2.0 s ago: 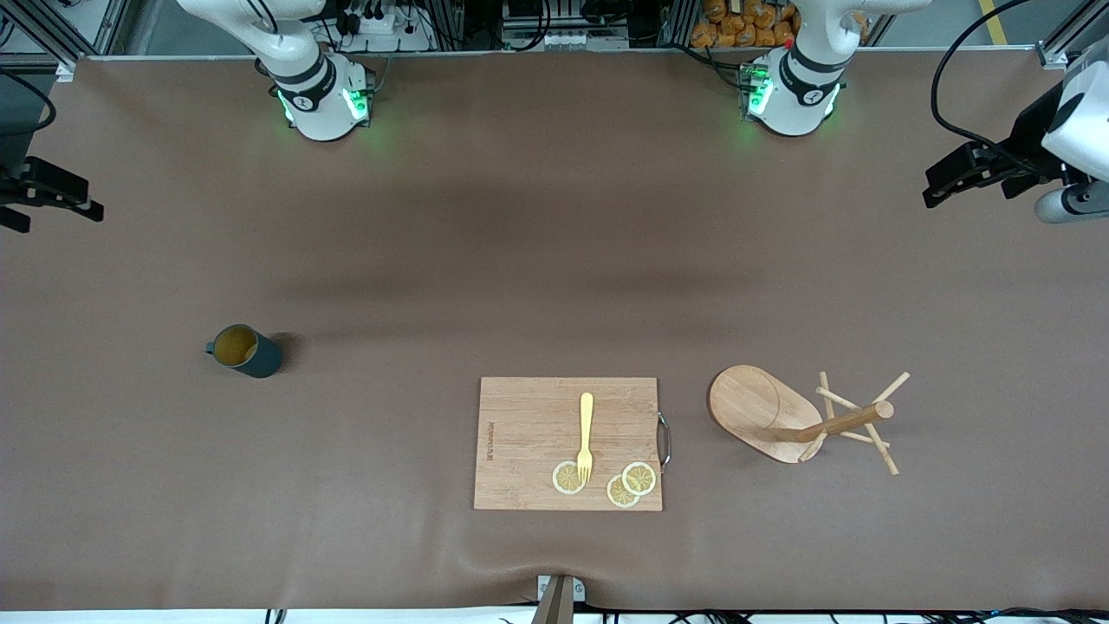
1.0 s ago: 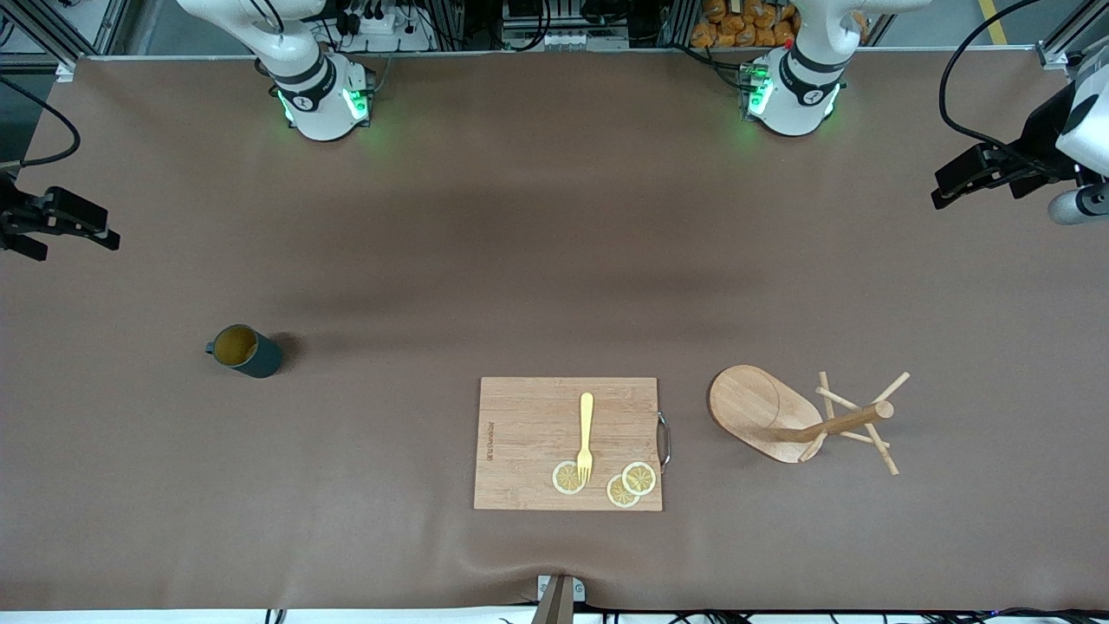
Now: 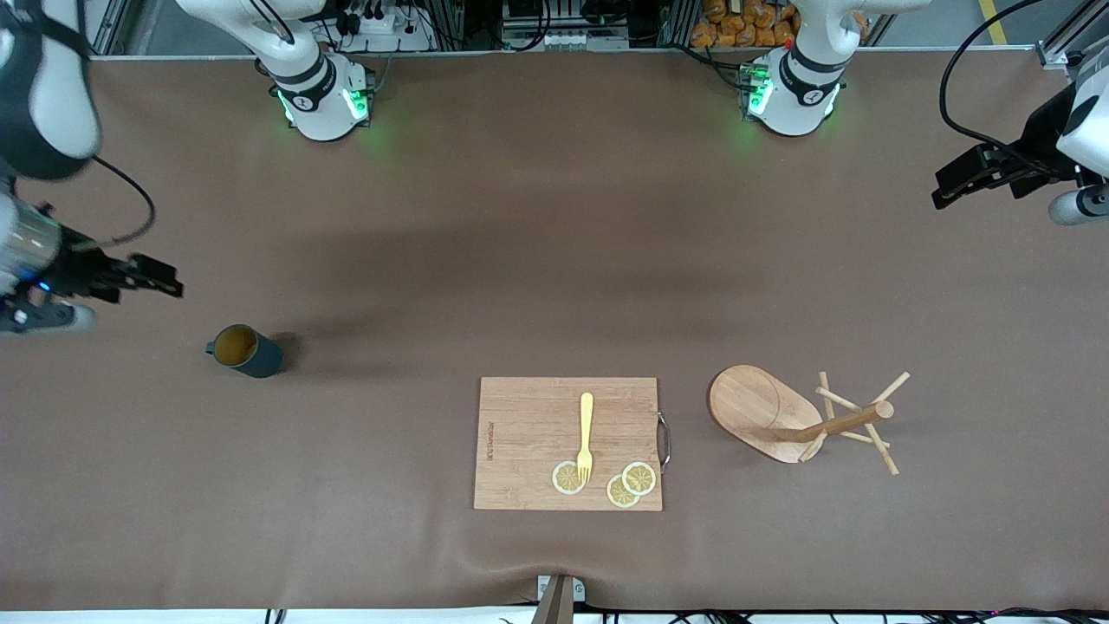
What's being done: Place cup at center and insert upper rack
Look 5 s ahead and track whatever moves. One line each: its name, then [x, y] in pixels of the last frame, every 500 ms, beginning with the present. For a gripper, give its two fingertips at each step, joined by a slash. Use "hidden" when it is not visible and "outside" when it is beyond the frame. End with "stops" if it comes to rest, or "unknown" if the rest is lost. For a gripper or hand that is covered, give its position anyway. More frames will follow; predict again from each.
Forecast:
dark teal cup: [246, 352] [246, 352] [246, 352] [246, 352] [253, 351] [290, 338] hidden hidden hidden hidden hidden
robot's left gripper: [937, 204]/[1009, 193] [936, 204]/[1008, 194] [936, 205]/[1007, 195] [933, 208]/[1005, 197] [933, 208]/[1004, 198] [933, 209]/[1004, 198] [932, 209]/[1003, 199] [929, 209]/[999, 199] [924, 221]/[993, 210] [918, 241]/[985, 230] [914, 243]/[981, 233]
robot's right gripper: [117, 295]/[176, 290] [184, 332]/[235, 327] [216, 345]/[264, 340] [230, 351]/[275, 347] [259, 342]/[271, 341] [290, 333]/[293, 333] [396, 299]/[398, 298] [504, 243]/[506, 243] [540, 238]/[542, 238] [555, 241]/[558, 241] [563, 250]/[565, 250]

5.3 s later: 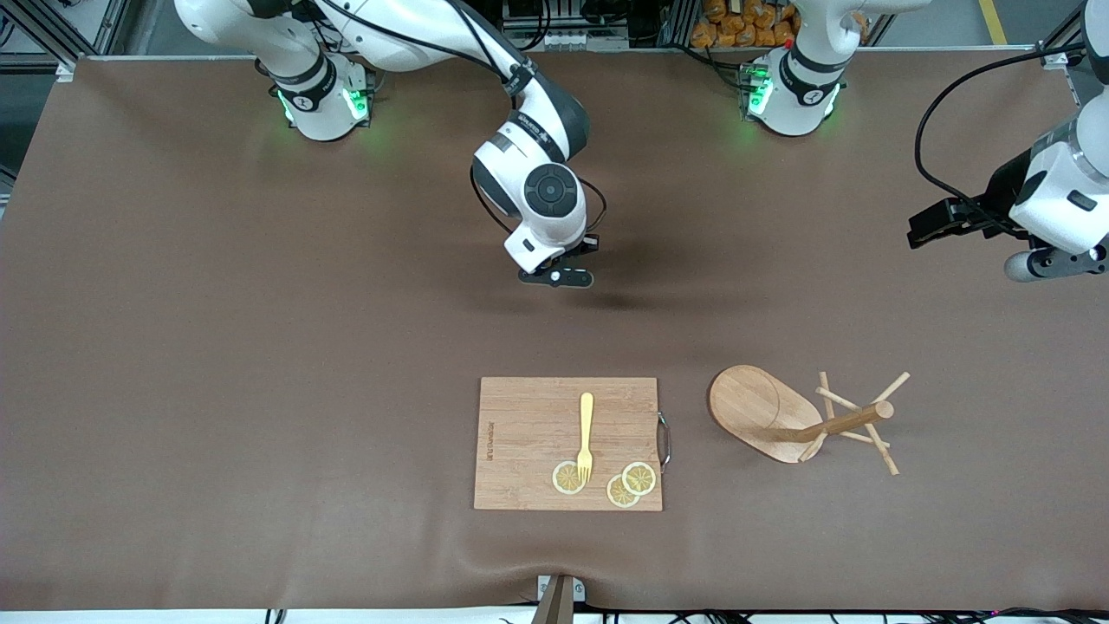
robot's left gripper: [912, 243]/[980, 233] [893, 242]/[960, 229] [821, 235]/[886, 217] [703, 234]/[767, 223] [571, 215]/[631, 202] [509, 204]/[560, 188] [483, 215]/[526, 198] [483, 228]/[520, 210] [489, 243]/[519, 221] [500, 256]/[523, 234] [504, 261]/[524, 238]
robot's right gripper: [560, 251]/[568, 251] [548, 253]/[588, 255] [510, 254]/[563, 257] [315, 248]/[376, 253] [104, 252]/[176, 244] [3, 252]/[79, 242] outside/[70, 251] [20, 249]/[93, 242] [45, 241]/[113, 234] [58, 239]/[125, 233] [60, 239]/[128, 232]

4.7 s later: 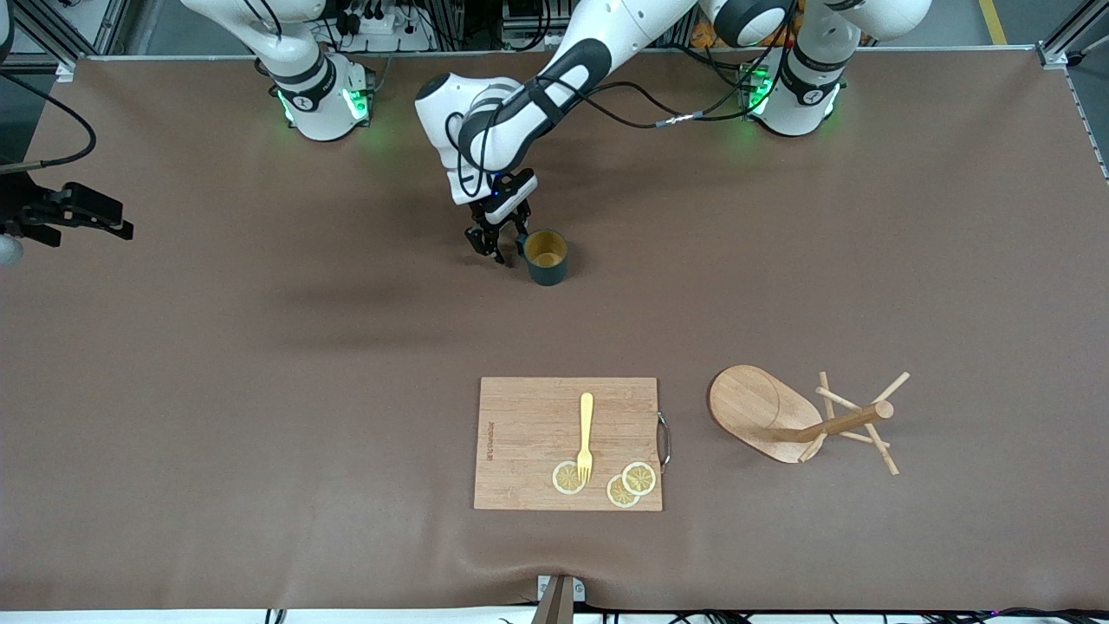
dark teal cup: [544, 257] [544, 257] [544, 257] [547, 253] [543, 258] [541, 258] [572, 253] [692, 295] [744, 324] [793, 354] [790, 356]
robot's left gripper: [500, 258]/[523, 236] [509, 264]/[527, 241] [516, 263]/[529, 245] [522, 255]/[527, 247] [518, 257]/[523, 250] [502, 258]/[507, 250] [520, 244]/[524, 233] [634, 269]/[639, 255] [739, 309]/[743, 296] [790, 341]/[792, 327] [780, 339]/[781, 324]
robot's right gripper: [61, 239]/[128, 233] [61, 239]/[129, 232] [62, 239]/[129, 232] [62, 239]/[130, 232] [62, 239]/[130, 232] [62, 239]/[129, 232] [61, 239]/[129, 232] [49, 233]/[119, 226] [42, 225]/[115, 217] [53, 209]/[123, 205] [53, 206]/[122, 204]

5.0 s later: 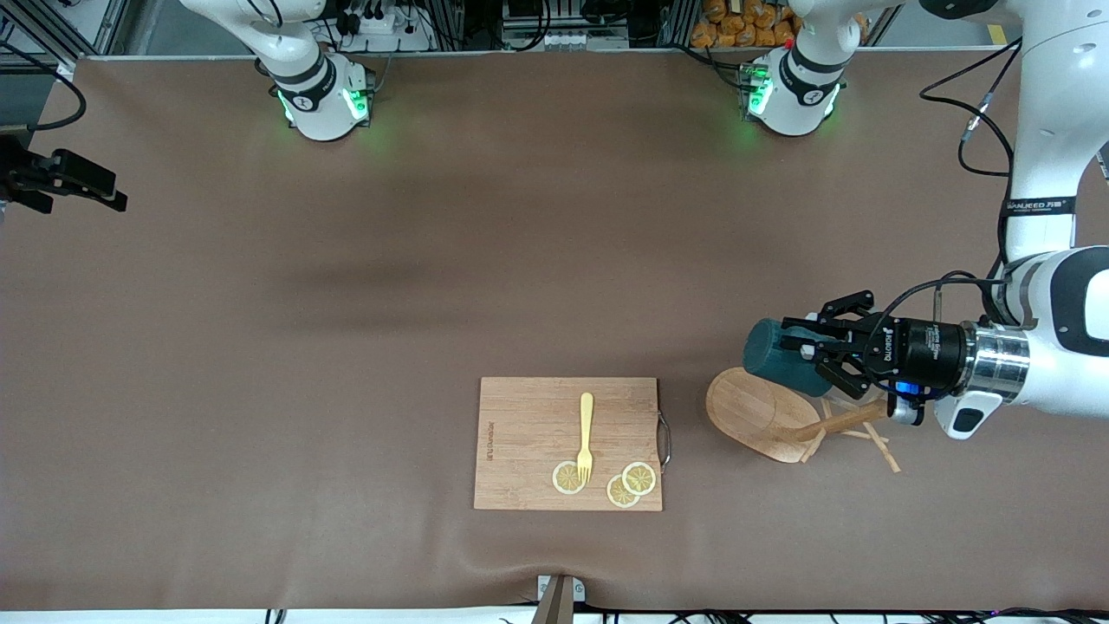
dark teal cup: [788, 355] [787, 376] [807, 389] [812, 394] [814, 397] [814, 397] [814, 397] [816, 398] [821, 400] [829, 404] [832, 406]
robot's left gripper: [779, 339]/[781, 324] [788, 361]/[788, 347] [811, 377]/[810, 362] [820, 384]/[818, 369] [820, 386]/[819, 371] [821, 387]/[820, 372] [823, 387]/[821, 373] [823, 388]/[822, 373] [825, 389]/[823, 374] [839, 395]/[837, 381] [838, 396]/[836, 381]

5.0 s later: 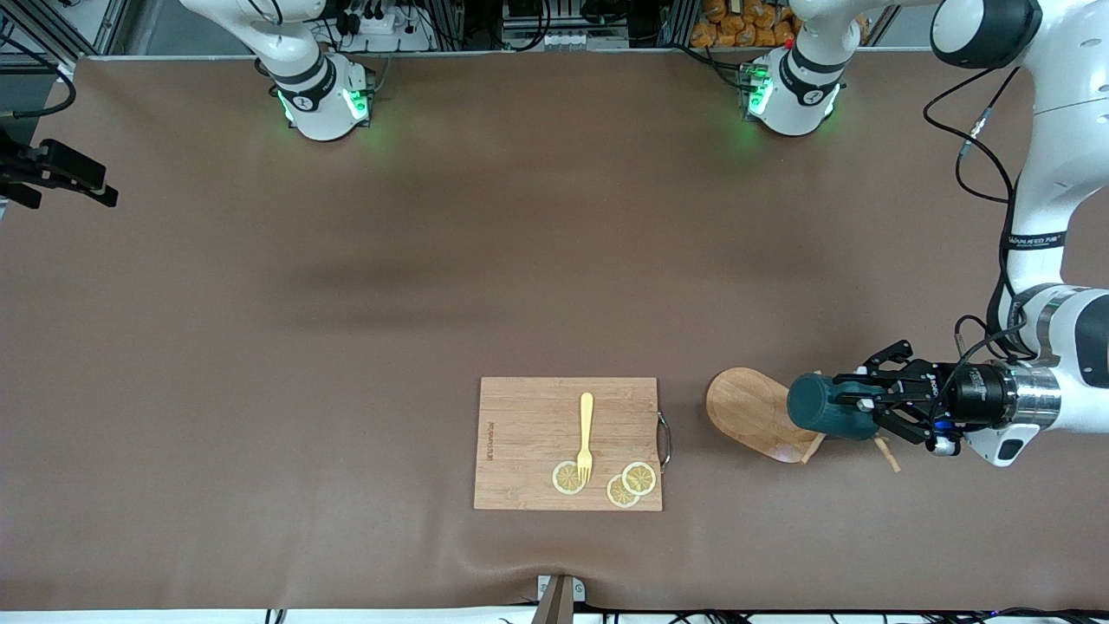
robot's left gripper: [838, 396]/[835, 381] [830, 396]/[828, 382] [821, 398]/[819, 384] [818, 401]/[816, 385] [839, 425]/[830, 367] [891, 414]/[874, 347] [923, 355]/[910, 293] [885, 296]/[903, 246] [870, 261]/[920, 230] [898, 233]/[965, 219] [911, 223]/[979, 213]

